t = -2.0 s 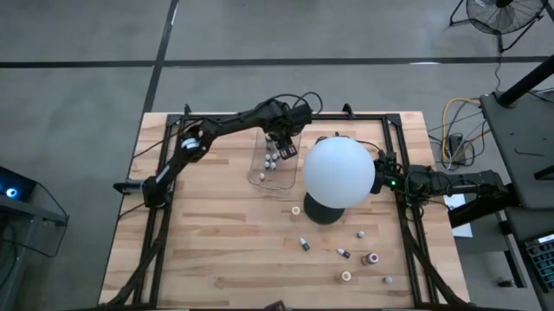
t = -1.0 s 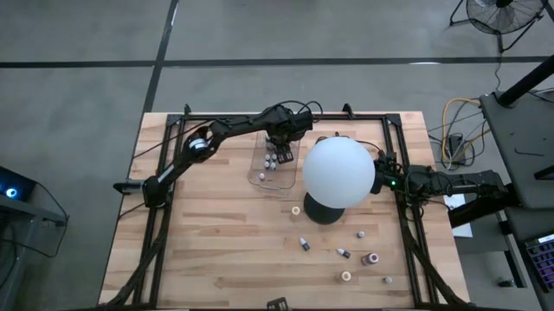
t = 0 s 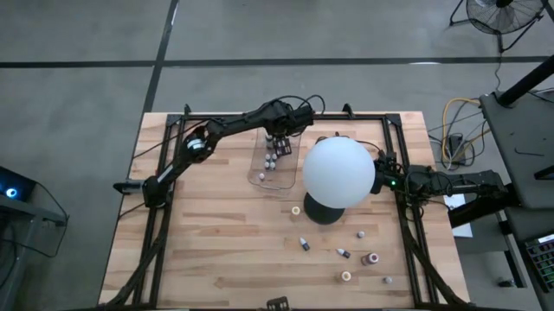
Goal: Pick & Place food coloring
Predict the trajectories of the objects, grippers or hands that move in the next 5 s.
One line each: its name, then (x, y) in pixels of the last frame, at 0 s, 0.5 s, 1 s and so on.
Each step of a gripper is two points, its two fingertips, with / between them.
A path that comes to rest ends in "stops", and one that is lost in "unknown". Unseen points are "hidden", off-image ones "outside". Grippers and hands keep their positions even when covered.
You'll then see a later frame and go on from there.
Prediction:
robot's left gripper: (276, 126)/(279, 139) (269, 128)/(273, 141) (264, 147)/(269, 159) (237, 168)/(244, 179) (238, 166)/(244, 177) (239, 172)/(246, 182) (239, 167)/(246, 177) (232, 176)/(236, 186) (226, 178)/(230, 187) (226, 180)/(229, 190) (236, 176)/(239, 187)

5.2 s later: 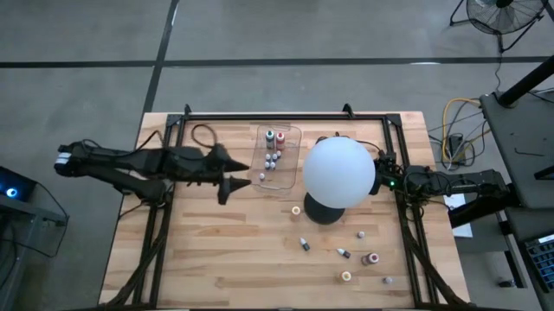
robot's left gripper: (250, 169)/(253, 182) (263, 164)/(271, 176) (271, 195)/(281, 205) (280, 208)/(291, 218) (287, 206)/(297, 215) (291, 206)/(301, 216) (295, 207)/(304, 217) (295, 206)/(303, 216) (297, 209)/(301, 213) (288, 208)/(292, 212) (276, 183)/(280, 187)

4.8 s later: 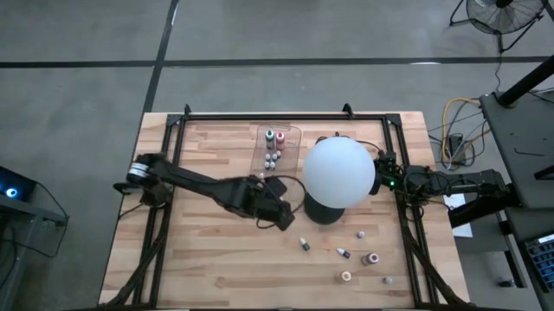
robot's left gripper: (278, 197)/(282, 201) (275, 163)/(279, 167) (284, 149)/(286, 153) (289, 143)/(291, 148) (293, 143)/(294, 147) (291, 140)/(294, 147) (291, 137)/(295, 145) (277, 137)/(284, 142) (258, 159)/(267, 161) (257, 191)/(267, 191) (275, 225)/(285, 223)

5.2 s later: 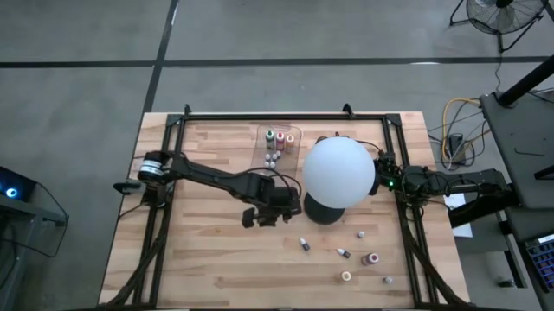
robot's left gripper: (276, 225)/(286, 223) (281, 244)/(291, 241) (288, 248)/(297, 244) (291, 239)/(299, 234) (292, 237)/(300, 231) (293, 234)/(301, 228) (294, 240)/(302, 234) (302, 245)/(309, 239) (298, 245)/(307, 240) (298, 242)/(306, 238) (294, 241)/(303, 238)

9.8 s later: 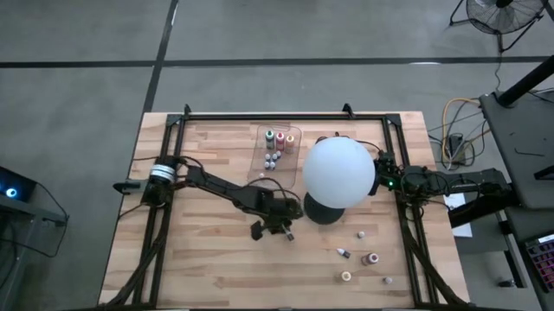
small dark bottle with white cap: (289, 235) (276, 223) (281, 193) hidden hidden hidden hidden hidden hidden hidden (284, 161)
robot's left gripper: (288, 230)/(289, 229) (276, 217)/(278, 217) (282, 186)/(283, 186) (281, 166)/(282, 167) (288, 159)/(289, 160) (287, 152)/(288, 153) (284, 151)/(285, 152) (284, 152)/(285, 153) (284, 153)/(286, 155) (285, 150)/(287, 153) (272, 153)/(276, 158)

